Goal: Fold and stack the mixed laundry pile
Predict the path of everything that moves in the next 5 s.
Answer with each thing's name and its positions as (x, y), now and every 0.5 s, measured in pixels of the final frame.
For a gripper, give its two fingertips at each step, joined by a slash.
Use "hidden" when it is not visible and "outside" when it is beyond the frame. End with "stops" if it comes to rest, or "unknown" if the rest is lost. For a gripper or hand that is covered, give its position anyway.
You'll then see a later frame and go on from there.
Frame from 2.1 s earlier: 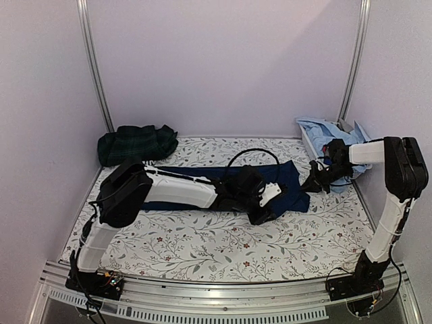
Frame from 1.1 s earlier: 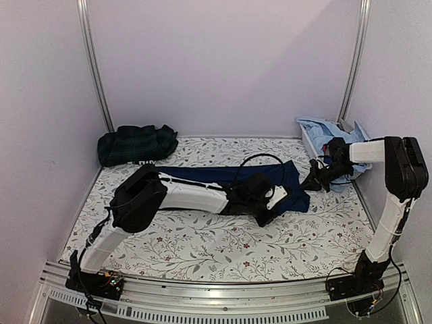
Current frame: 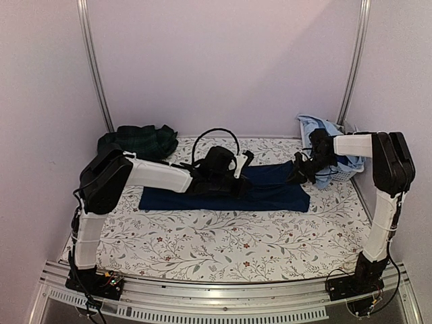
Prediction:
navy T-shirt with Mickey Mouse print: (225, 189) (225, 189) (225, 189) (225, 189) (225, 189) (225, 189) (225, 189) (225, 189) (225, 189) (225, 194) (221, 206)
robot's left gripper: (250, 185)/(250, 185) (262, 185)/(262, 185) (256, 196)/(256, 196) (248, 184)/(248, 184) (230, 184)/(230, 184) (227, 180)/(227, 180) (215, 187)/(221, 187) (178, 174)/(190, 173) (165, 194)/(174, 194) (181, 221)/(188, 223) (177, 212)/(187, 215)
robot's right gripper: (287, 181)/(287, 181) (302, 188)/(302, 188) (288, 190)/(288, 190) (274, 160)/(274, 160) (263, 159)/(264, 159) (258, 158)/(258, 159) (250, 163)/(257, 167) (266, 162)/(274, 166) (264, 194)/(272, 197) (265, 178)/(272, 180) (260, 164)/(266, 166)

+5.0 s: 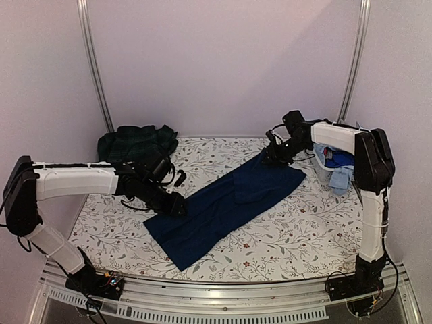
navy T-shirt with Mickey Mouse print: (221, 206) (221, 206) (221, 207) (220, 211) (218, 215) (218, 216) (220, 213) (225, 203) (226, 199) (226, 196) (227, 196)
robot's left gripper: (177, 212)/(187, 215) (169, 223)/(178, 226) (185, 212)/(193, 217) (191, 236)/(197, 241) (202, 240)/(212, 248) (200, 185)/(209, 188) (205, 199)/(212, 201) (215, 187)/(222, 187) (207, 177)/(217, 176) (171, 185)/(190, 182) (170, 198)/(187, 202)
robot's right gripper: (260, 164)/(266, 166) (258, 198)/(265, 199) (269, 184)/(276, 185) (271, 192)/(277, 192) (248, 173)/(254, 173) (249, 163)/(255, 164) (243, 185)/(249, 186) (242, 165)/(246, 166) (245, 157)/(255, 157) (227, 189)/(236, 189) (235, 240)/(242, 239)

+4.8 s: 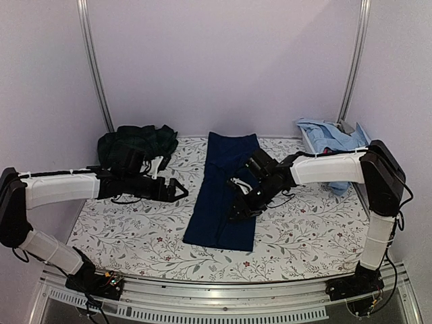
robot's left gripper: (170, 193)/(188, 194) (174, 208)/(188, 215) (190, 238)/(197, 245) (183, 243)/(190, 245) (194, 237)/(199, 248) (192, 249)/(192, 260) (195, 246)/(195, 256) (197, 238)/(197, 250) (201, 246)/(201, 257) (204, 250)/(204, 251) (204, 249)/(204, 249)
robot's right gripper: (228, 221)/(236, 220) (243, 247)/(249, 245) (250, 242)/(257, 240) (264, 252)/(271, 253) (257, 248)/(264, 241) (259, 257)/(261, 246) (257, 261)/(257, 249) (254, 265)/(254, 254) (251, 263)/(250, 256) (250, 252)/(250, 252) (252, 254)/(253, 242)

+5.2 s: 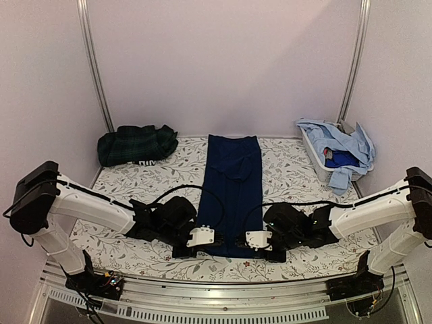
navy T-shirt with Mickey Mouse print: (230, 199) (230, 199) (230, 199) (231, 192) (232, 186) (232, 179) (232, 174) (232, 171) stops
robot's left gripper: (204, 249)/(204, 249) (204, 250)/(204, 250) (204, 249)/(204, 250) (205, 245)/(205, 245) (210, 212)/(210, 212) (215, 185)/(215, 185) (211, 170)/(211, 170) (212, 162)/(212, 163) (212, 160)/(214, 164) (188, 121)/(206, 136) (184, 145)/(197, 147)
robot's right gripper: (255, 257)/(255, 245) (258, 264)/(258, 253) (249, 255)/(249, 254) (252, 244)/(252, 244) (255, 217)/(255, 217) (250, 183)/(250, 183) (249, 166)/(249, 166) (252, 158)/(252, 158) (252, 161)/(255, 158) (254, 145)/(271, 130) (253, 156)/(269, 153)

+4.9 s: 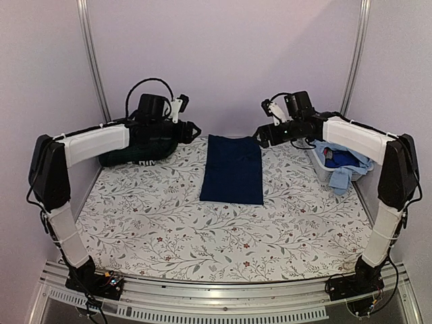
navy T-shirt with Mickey Mouse print: (232, 171) (232, 171) (232, 171) (232, 171) (234, 177) (235, 188) (235, 184) (237, 176) (236, 174) (234, 173) (234, 177)
robot's left gripper: (185, 130)/(199, 133) (187, 192)/(192, 190) (192, 201)/(196, 198) (197, 199)/(202, 196) (199, 201)/(199, 201) (195, 217)/(195, 217) (197, 187)/(197, 187) (201, 157)/(201, 157) (199, 158)/(199, 158) (200, 153)/(200, 153) (188, 148)/(195, 142)
robot's right gripper: (253, 140)/(270, 135) (258, 198)/(269, 202) (258, 202)/(266, 207) (256, 198)/(262, 202) (260, 204)/(260, 204) (269, 222)/(269, 222) (271, 192)/(272, 192) (267, 158)/(267, 158) (260, 156)/(260, 157) (257, 156)/(258, 158) (265, 140)/(270, 149)

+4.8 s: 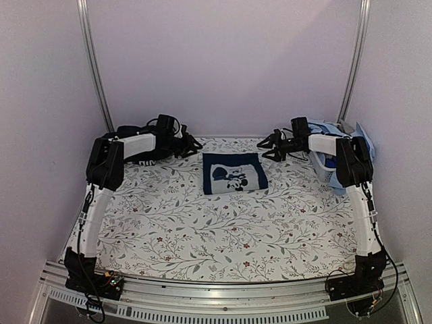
navy T-shirt with Mickey Mouse print: (234, 173) (235, 182) (235, 190) (237, 210) (238, 216) (239, 220) (240, 221) (241, 220) (242, 220) (243, 220) (247, 213)
robot's left gripper: (196, 151)/(201, 147) (201, 153)/(208, 150) (219, 180)/(225, 177) (202, 224)/(207, 223) (202, 192)/(210, 189) (205, 186)/(214, 183) (211, 188)/(218, 186) (217, 184)/(217, 184) (213, 186)/(219, 184) (219, 189)/(219, 189) (219, 187)/(219, 187)
robot's right gripper: (259, 145)/(264, 155) (255, 144)/(258, 151) (248, 174)/(252, 179) (249, 222)/(254, 227) (276, 194)/(283, 200) (273, 196)/(280, 200) (271, 202)/(276, 204) (275, 198)/(275, 198) (276, 201)/(276, 201) (277, 200)/(277, 200) (276, 193)/(276, 193)

